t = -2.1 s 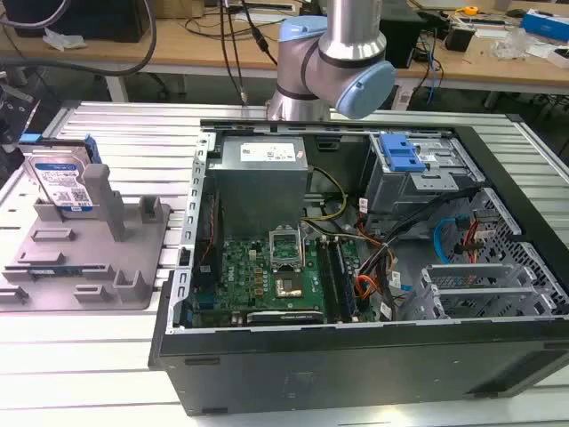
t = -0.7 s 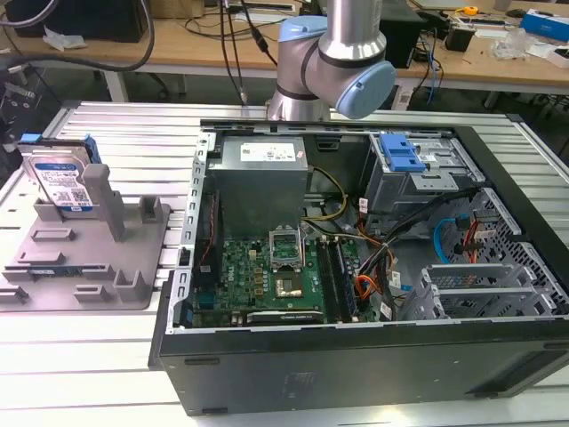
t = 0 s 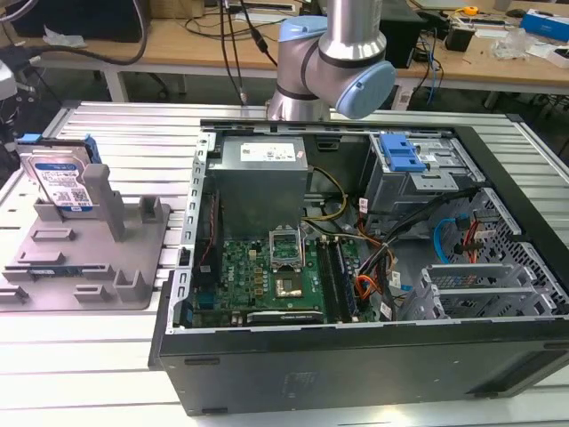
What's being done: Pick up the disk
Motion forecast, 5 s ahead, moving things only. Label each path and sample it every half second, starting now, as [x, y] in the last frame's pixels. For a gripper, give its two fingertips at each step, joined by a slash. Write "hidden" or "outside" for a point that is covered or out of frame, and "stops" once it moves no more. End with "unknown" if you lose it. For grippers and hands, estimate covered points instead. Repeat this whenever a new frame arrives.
black two-finger gripper: [20, 168]/[0, 153] [24, 166]/[5, 149] [28, 164]/[12, 144] [31, 162]/[18, 140] [33, 159]/[23, 136] [31, 158]/[25, 134] [29, 157]/[27, 133] [27, 156]/[28, 132] [26, 156]/[29, 131] [25, 154]/[31, 130] [25, 152]/[33, 128]

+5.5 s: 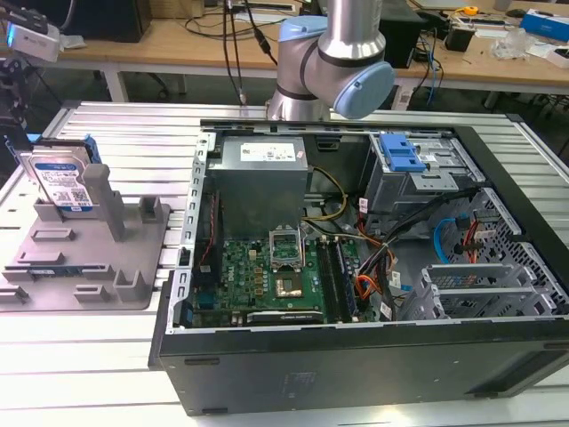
black two-finger gripper: [26, 149]/[35, 125] [26, 145]/[37, 122] [25, 141]/[39, 119] [25, 137]/[41, 115] [23, 134]/[40, 113] [21, 134]/[38, 113] [22, 137]/[39, 116] [23, 141]/[39, 120] [22, 145]/[38, 123] [23, 149]/[38, 127] [25, 153]/[39, 130]

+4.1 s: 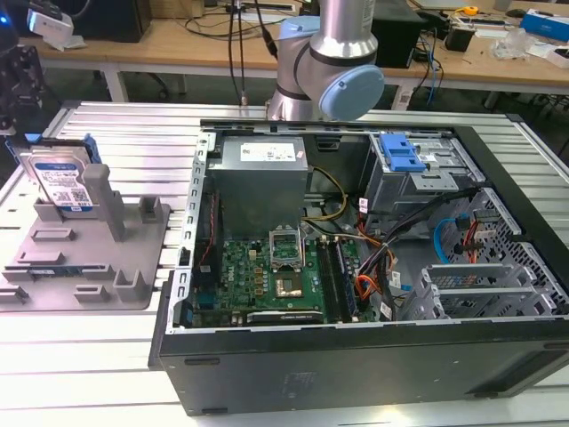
black two-finger gripper: [21, 146]/[37, 124] [23, 150]/[38, 127] [25, 154]/[40, 131] [27, 159]/[41, 135] [29, 162]/[42, 138] [29, 163]/[42, 140] [30, 165]/[43, 141] [31, 166]/[43, 143] [32, 167]/[44, 144] [33, 167]/[43, 147] [34, 168]/[42, 150]

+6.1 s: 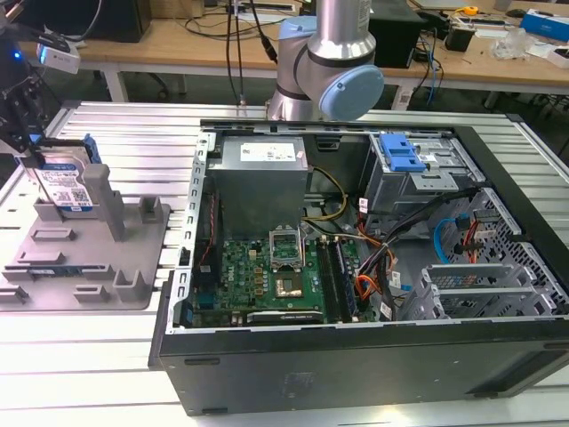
hard disk in blue caddy: [60, 178] [60, 177] [58, 171] [53, 160] [48, 148] [44, 136] [35, 118] [26, 99] [16, 80] [13, 73] [11, 69]
black two-finger gripper: [36, 168]/[40, 156] [35, 167]/[39, 155] [31, 161]/[36, 148] [23, 146]/[28, 134] [15, 132]/[20, 120] [7, 118]/[12, 105] [4, 96]/[8, 83] [2, 72]/[4, 60] [0, 48]/[1, 36] [0, 39]/[0, 27] [0, 33]/[0, 22]

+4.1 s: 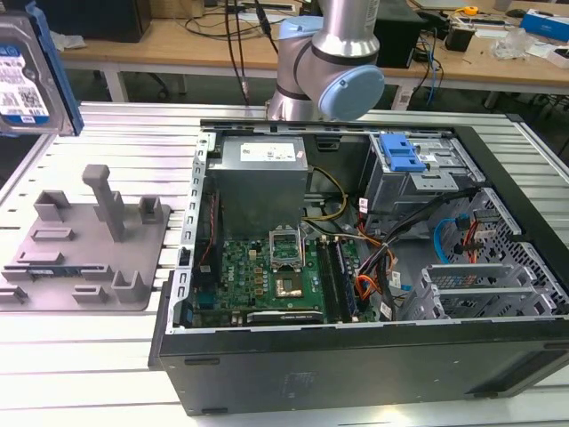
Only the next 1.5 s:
hard disk in blue caddy: [14, 77] [12, 72] [10, 68] [9, 65]
black two-finger gripper: [0, 43]/[0, 31] [0, 38]/[0, 26] [0, 32]/[0, 21] [0, 29]/[0, 18]

